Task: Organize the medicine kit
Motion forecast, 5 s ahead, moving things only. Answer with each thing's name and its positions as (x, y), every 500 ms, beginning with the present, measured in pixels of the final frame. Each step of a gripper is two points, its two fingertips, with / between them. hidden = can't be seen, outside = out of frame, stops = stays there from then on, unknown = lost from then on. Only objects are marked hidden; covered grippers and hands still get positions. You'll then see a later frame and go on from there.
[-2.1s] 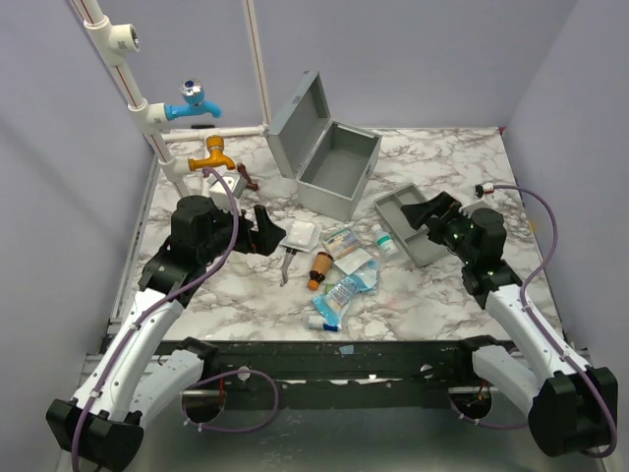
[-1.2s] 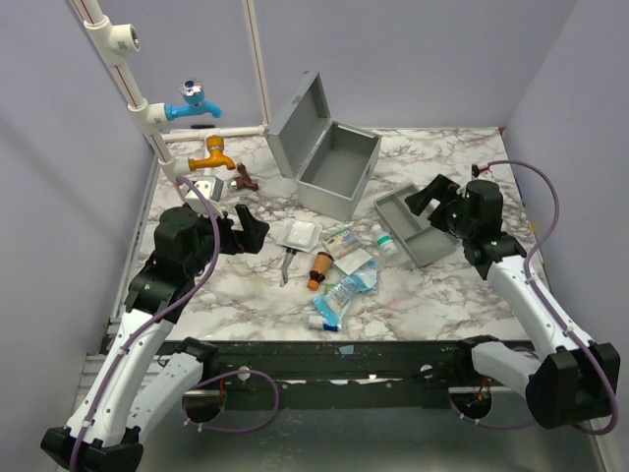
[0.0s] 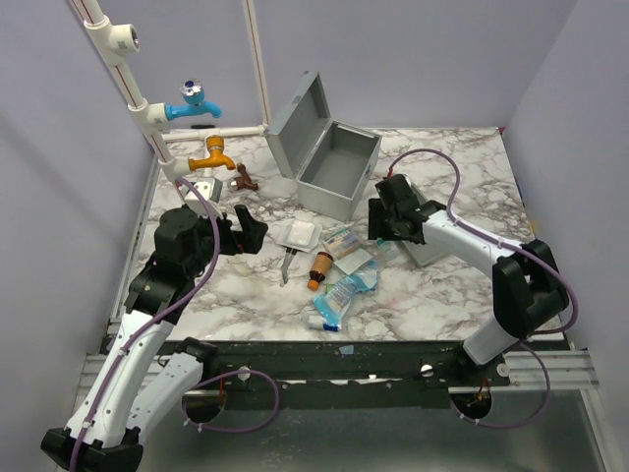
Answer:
white bottle with teal label: (385, 243) (385, 243) (385, 243) (385, 241) (384, 238) (384, 234) (384, 225) (390, 215) hidden (401, 220) (400, 221)
robot's left gripper: (231, 221)/(266, 224) (231, 221)/(265, 224) (232, 222)/(266, 225) (233, 222)/(267, 225) (233, 222)/(267, 225) (233, 222)/(267, 225) (233, 222)/(267, 226) (240, 225)/(273, 230) (243, 227)/(276, 234) stops
robot's right gripper: (372, 234)/(394, 235) (376, 241)/(395, 241) (378, 243)/(393, 243) (375, 241)/(390, 241) (373, 237)/(386, 237) (376, 240)/(389, 240) (380, 222)/(393, 222) (387, 210)/(400, 207) (401, 209)/(413, 206) (397, 216)/(409, 212) (396, 222)/(408, 218)

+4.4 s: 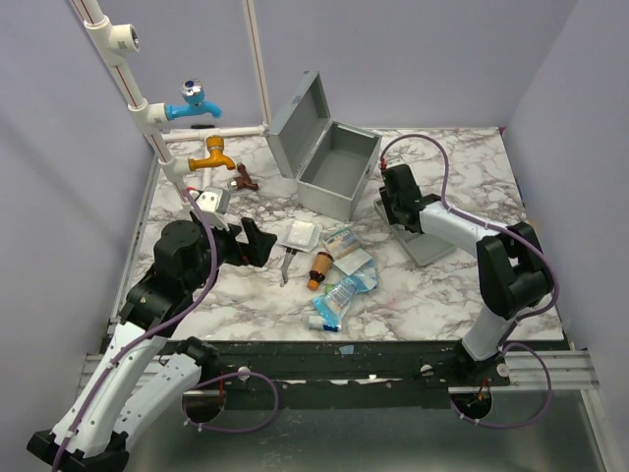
brown bottle with orange cap: (319, 269) (319, 269) (319, 269) (319, 269) (319, 269) (319, 269) (319, 269) (319, 269) (315, 268) (338, 251) (362, 234)
robot's right gripper: (398, 213)/(410, 209) (396, 220)/(408, 217) (393, 220)/(408, 216) (391, 212)/(408, 208) (364, 220)/(384, 217) (330, 246)/(351, 247) (313, 258)/(337, 262) (308, 262)/(330, 267) (309, 261)/(324, 264) (307, 252)/(319, 253) (339, 232)/(352, 229)

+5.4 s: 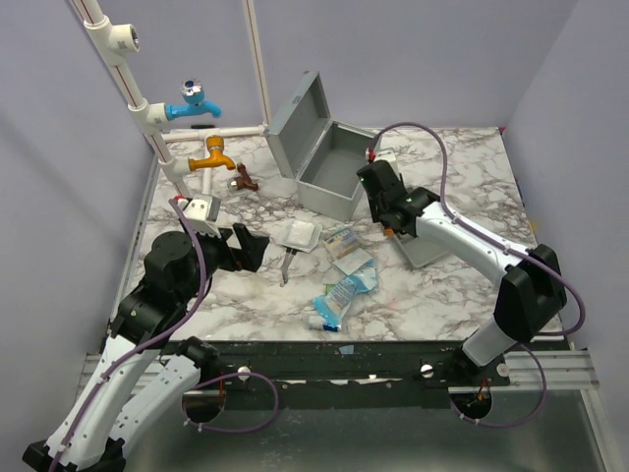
brown bottle with orange cap: (385, 218) (406, 204) (413, 209) (414, 214) (414, 214) (417, 213) hidden hidden (417, 211) stops
robot's right gripper: (383, 209)/(396, 206) (409, 197)/(421, 192) (410, 206)/(421, 200) (409, 211)/(420, 204) (409, 210)/(422, 202) (404, 189)/(422, 182) (375, 199)/(391, 194) (370, 233)/(388, 235) (366, 253)/(380, 259) (355, 254)/(368, 263) (352, 257)/(364, 265)

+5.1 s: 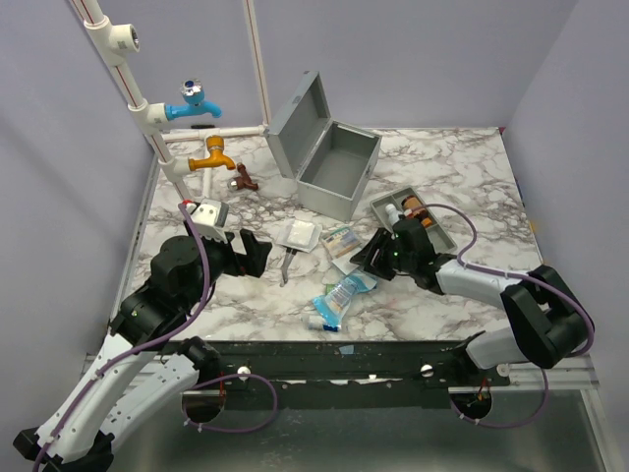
flat white foil sachet: (351, 260) (352, 251) (354, 243) (356, 235) (361, 208) (344, 169) (330, 164) (332, 172) (339, 182) (343, 191) (336, 202)
robot's right gripper: (352, 260)/(364, 268) (355, 259)/(365, 268) (356, 258)/(357, 259) (362, 233)/(362, 233) (370, 207)/(370, 207) (347, 163)/(347, 164) (334, 161)/(334, 161) (325, 171)/(334, 175) (333, 166)/(345, 169) (336, 185)/(343, 184) (324, 196)/(327, 195)

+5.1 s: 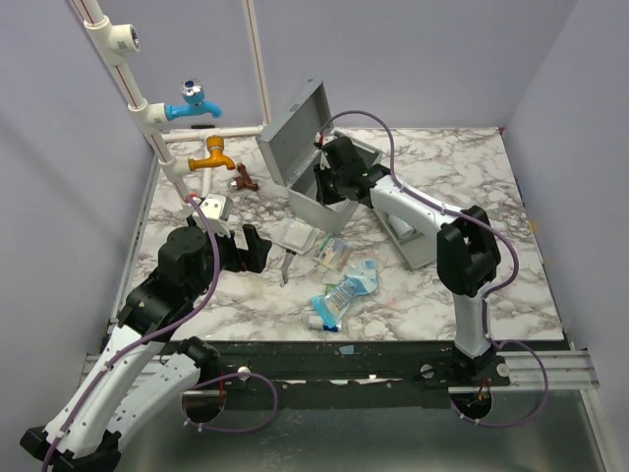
flat white foil sachet: (334, 205) (311, 223) stops
clear bag of bandages: (332, 253) (328, 264) (328, 264) (328, 265) hidden hidden hidden hidden hidden hidden (320, 183)
grey metal box with lid: (318, 162) (303, 177) stops
white gauze packet: (296, 236) (280, 251) stops
robot's right gripper: (316, 200)/(319, 199) (293, 219)/(297, 218) (303, 213)/(316, 210) (320, 252)/(334, 247) (314, 265)/(331, 258) (314, 272)/(330, 263) (322, 265)/(323, 265) (334, 261)/(335, 260) (348, 235)/(349, 234) (331, 195)/(332, 194) (324, 182)/(325, 181)

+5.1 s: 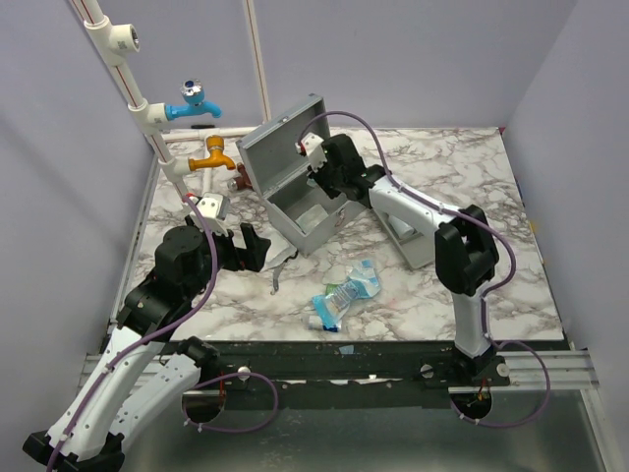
clear bag of bandages: (320, 183) (330, 185) (332, 190) stops
robot's right gripper: (324, 185)/(325, 184) (331, 185)/(332, 184) (326, 185)/(336, 177) (333, 167)/(349, 161) (339, 205)/(358, 203) (356, 248)/(374, 251) (356, 280)/(372, 286) (343, 296)/(360, 303) (338, 292)/(352, 300) (343, 291)/(350, 296) (345, 281)/(345, 281)

